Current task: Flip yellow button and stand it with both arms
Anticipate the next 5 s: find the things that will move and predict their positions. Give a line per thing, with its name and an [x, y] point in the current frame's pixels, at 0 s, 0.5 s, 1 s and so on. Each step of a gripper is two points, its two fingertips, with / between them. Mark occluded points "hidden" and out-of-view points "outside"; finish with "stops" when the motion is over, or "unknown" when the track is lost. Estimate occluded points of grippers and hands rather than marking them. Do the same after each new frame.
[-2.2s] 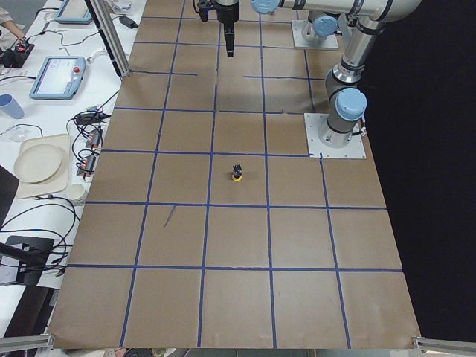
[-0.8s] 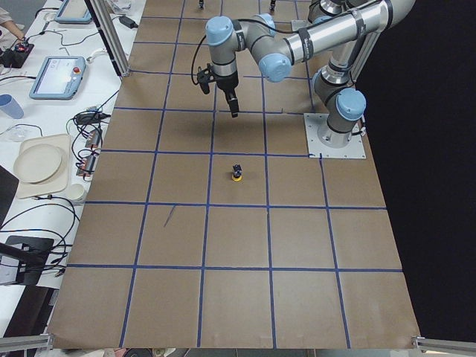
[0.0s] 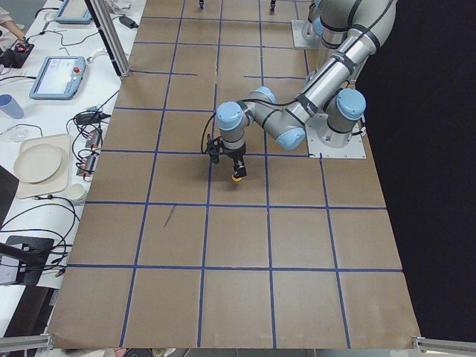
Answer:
left gripper: [242, 176]/[239, 167] [241, 176]/[238, 168] [240, 175]/[237, 170] [240, 175]/[237, 172] [235, 147]/[231, 145] [229, 117]/[225, 117] [227, 103]/[222, 103] outside outside outside outside

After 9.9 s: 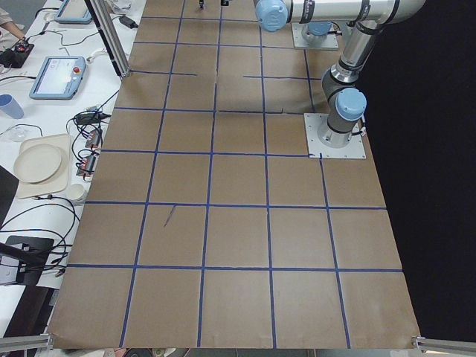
left gripper: [226, 5]/[222, 5] [220, 24]/[219, 21] [214, 42]/[215, 36] [211, 52]/[214, 43] [211, 54]/[216, 40] stops

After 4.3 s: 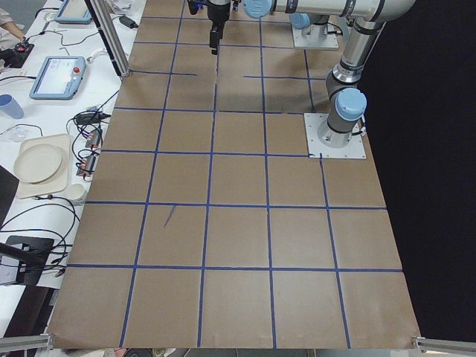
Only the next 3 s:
left gripper: [214, 54]/[221, 39] [213, 55]/[219, 40] [212, 55]/[218, 40] [212, 56]/[217, 41] [212, 57]/[216, 43] [211, 58]/[213, 47] [209, 59]/[211, 51]

